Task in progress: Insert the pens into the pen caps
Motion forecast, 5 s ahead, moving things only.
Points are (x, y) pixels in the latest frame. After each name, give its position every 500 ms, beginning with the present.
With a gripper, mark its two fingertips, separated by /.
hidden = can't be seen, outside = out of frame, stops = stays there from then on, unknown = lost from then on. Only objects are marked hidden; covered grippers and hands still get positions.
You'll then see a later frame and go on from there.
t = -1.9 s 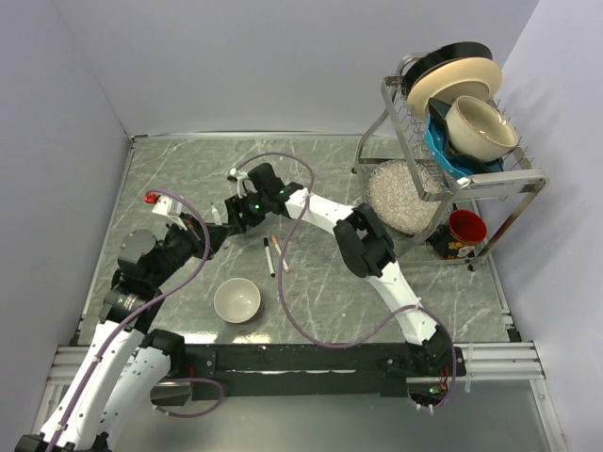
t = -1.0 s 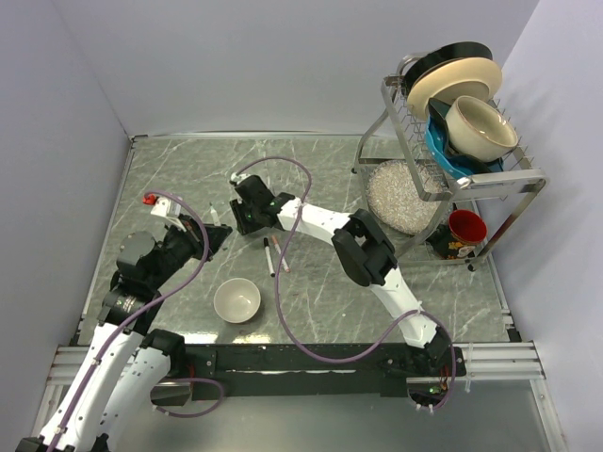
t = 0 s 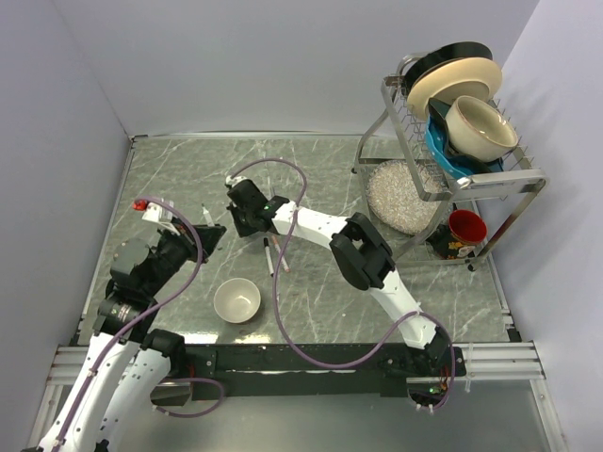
white pen with green tip: (210, 226) (208, 226) (193, 225) stops
robot's left gripper: (221, 226)/(223, 226) (219, 225)/(220, 225) (204, 222)/(206, 222) stops
robot's right gripper: (241, 231)/(241, 231) (240, 225)/(251, 222) (221, 225)/(240, 221) (213, 230)/(229, 225) (208, 240)/(222, 235) (212, 252)/(224, 245) (221, 252)/(233, 246) (220, 239)/(233, 233) (221, 242)/(232, 236) (230, 241)/(231, 241) (234, 243)/(235, 242)

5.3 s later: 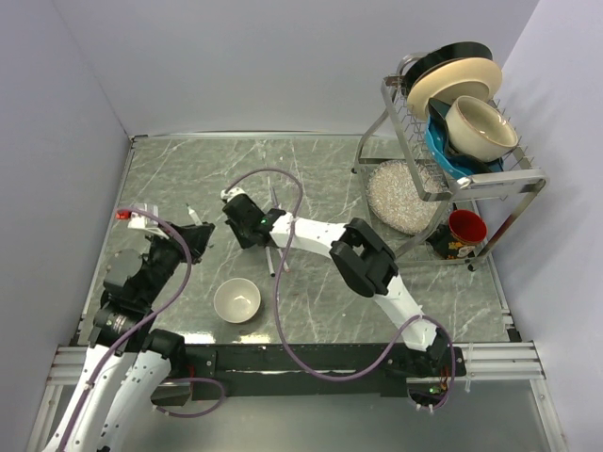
white pen with green tip: (199, 225) (207, 227) (214, 229) (214, 229) (215, 229) (224, 236) (244, 250) (257, 253) (261, 250) stops
green pen cap: hidden hidden hidden hidden hidden hidden hidden hidden (267, 210) (258, 215) (256, 218)
robot's left gripper: (209, 223)/(211, 223) (214, 224)/(215, 224) (224, 229)/(225, 229) (224, 229)/(225, 229) (223, 229)/(224, 229) (232, 233)/(233, 234) (254, 254)/(254, 254) (269, 260)/(270, 260) (273, 255)/(273, 255) stops
robot's right gripper: (244, 240)/(245, 239) (261, 227)/(262, 227) (313, 250)/(314, 250) (314, 259)/(317, 258) (311, 263)/(317, 261) (314, 262)/(314, 262) (305, 241)/(305, 241) (283, 210)/(283, 210) (268, 204)/(268, 204) (259, 211)/(259, 211) (257, 214)/(257, 214)

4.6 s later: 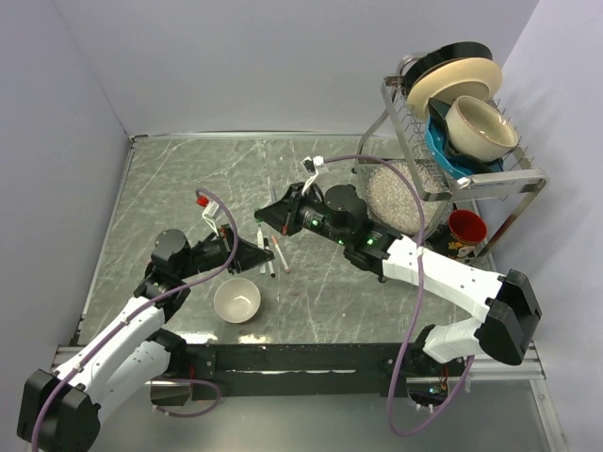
white pen with green tip: (261, 250) (261, 250) (261, 250) (259, 250) (258, 251) (258, 258) (261, 264) (264, 266) stops
green pen cap: (257, 218) (256, 219) (259, 226) (258, 225) (257, 225) hidden (267, 241) stops
robot's left gripper: (273, 254)/(273, 254) (272, 255)/(272, 255) (272, 255)/(272, 256) (271, 252)/(271, 252) (270, 256)/(270, 257) (270, 264)/(270, 265) (272, 267)/(272, 268) (275, 269)/(275, 270) stops
robot's right gripper: (258, 213)/(258, 213) (257, 214)/(257, 214) (260, 223)/(260, 223) (260, 240)/(263, 239) (259, 231)/(274, 225) (248, 221)/(263, 214) (253, 231)/(254, 231) (258, 235)/(259, 235) (259, 239)/(260, 238) (260, 237)/(262, 236) (256, 239)/(257, 238)

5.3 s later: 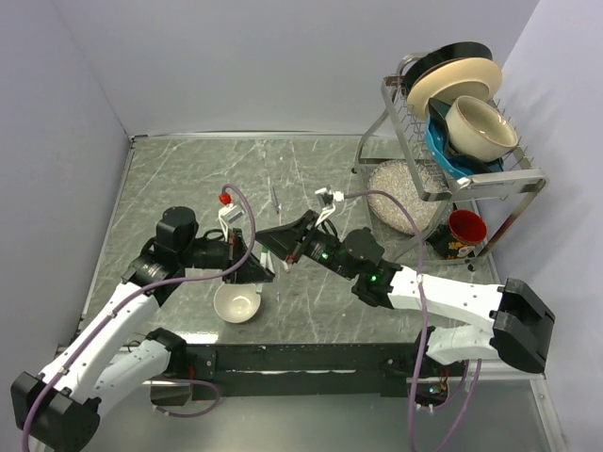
white pen with green tip: (262, 269) (243, 225) (244, 233) (248, 241) (261, 250) (266, 253) stops
green pen cap: (265, 247) (239, 203) hidden hidden (265, 236) stops
purple pen: (274, 200) (274, 200) (274, 200) (274, 200) (274, 200) (274, 200) (274, 200) (274, 200) (270, 201) (258, 203) (261, 219)
robot's left gripper: (271, 271)/(272, 272) (255, 227)/(256, 228) (247, 225)/(248, 225) (251, 249)/(253, 248) (252, 259)/(257, 257) (240, 214)/(255, 207) (257, 186)/(269, 181) (267, 196)/(278, 193) (269, 196)/(274, 195) (256, 206)/(261, 206) (259, 215)/(259, 215)
robot's right gripper: (253, 240)/(254, 239) (258, 242)/(273, 237) (280, 241)/(307, 236) (286, 249)/(313, 244) (283, 252)/(310, 246) (282, 253)/(310, 247) (282, 256)/(308, 249) (281, 258)/(308, 250) (281, 258)/(307, 250) (277, 258)/(303, 250) (277, 256)/(303, 245)

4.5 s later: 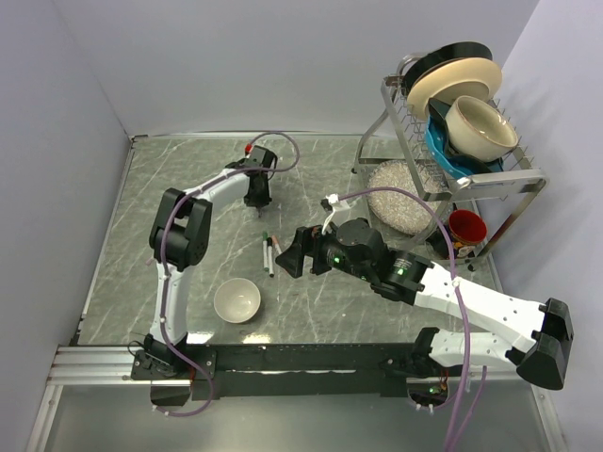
purple pen: (258, 203) (261, 219) (265, 234) (265, 248) (264, 257) (264, 260) hidden hidden (279, 274) (291, 278) (298, 278)
robot's left gripper: (256, 206)/(261, 206) (259, 214)/(259, 214) (267, 220)/(267, 220) (263, 251)/(263, 251) (264, 258)/(264, 258) (266, 261)/(266, 261) (267, 260)/(267, 260) (265, 228)/(271, 228) (175, 204)/(202, 191) (136, 258)/(156, 241) (149, 262)/(163, 249)
robot's right gripper: (277, 258)/(303, 250) (277, 256)/(302, 246) (293, 218)/(322, 195) (285, 248)/(302, 215) (274, 259)/(282, 230) (265, 264)/(269, 239) (263, 259)/(264, 251) (265, 264)/(265, 264) (278, 273)/(278, 272) (283, 287)/(284, 286) (294, 278)/(294, 277)

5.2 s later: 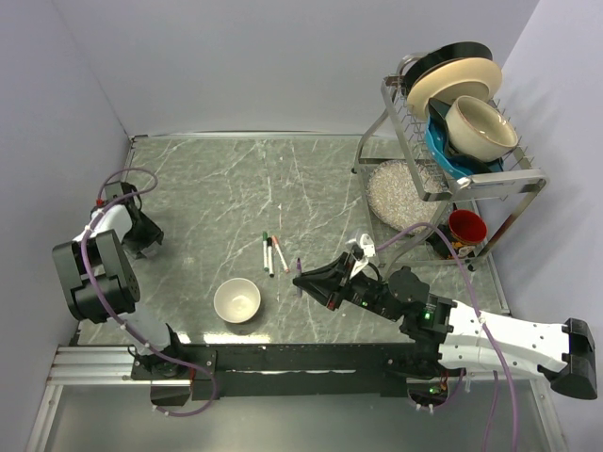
purple pen: (300, 278) (301, 275) (302, 273) (304, 268) (305, 266) (306, 266) (308, 266) (310, 266) (308, 267) (301, 270) (283, 271)
translucent pink pen cap: (148, 254) hidden hidden hidden hidden hidden hidden (138, 230) hidden hidden (276, 224)
robot's left gripper: (145, 256)/(158, 244) (122, 230)/(139, 221) (113, 209)/(128, 207) (124, 214)/(143, 214) (129, 218)/(147, 217) (133, 220)/(146, 219) (136, 223)/(146, 222) (138, 228)/(145, 227) (143, 226)/(143, 226) (191, 217)/(191, 217) (269, 213)/(269, 213)
robot's right gripper: (295, 277)/(295, 276) (295, 276)/(296, 275) (296, 273)/(297, 272) (300, 267)/(301, 266) (301, 265)/(302, 264) (302, 265)/(303, 264) (304, 265)/(305, 264) (306, 265)/(307, 263) (306, 265)/(308, 264) (297, 269)/(298, 268) (281, 275)/(282, 274)

